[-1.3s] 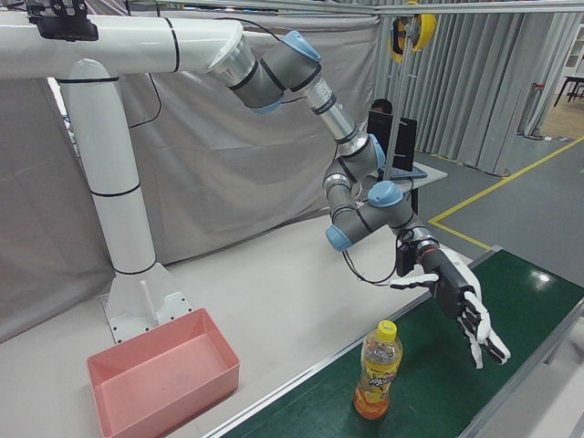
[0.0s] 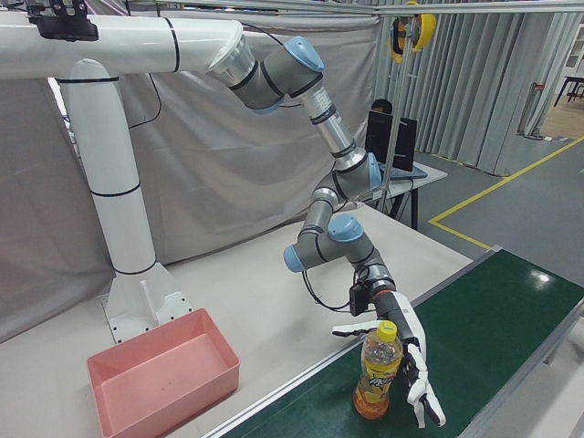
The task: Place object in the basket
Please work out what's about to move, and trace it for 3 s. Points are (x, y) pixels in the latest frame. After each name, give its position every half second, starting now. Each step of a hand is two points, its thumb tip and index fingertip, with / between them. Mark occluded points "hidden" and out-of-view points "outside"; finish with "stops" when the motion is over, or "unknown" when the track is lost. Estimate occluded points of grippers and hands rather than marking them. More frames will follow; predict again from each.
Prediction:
orange drink bottle with yellow cap: (378, 372) (374, 366) (369, 361) (323, 348) (261, 336) (202, 326) (142, 316)
five-fingered robot hand: (334, 330)/(442, 422) (339, 345)/(408, 404) (343, 359)/(373, 385) (299, 351)/(316, 371) (235, 335)/(250, 360) (175, 321)/(187, 349) (114, 306)/(124, 338)

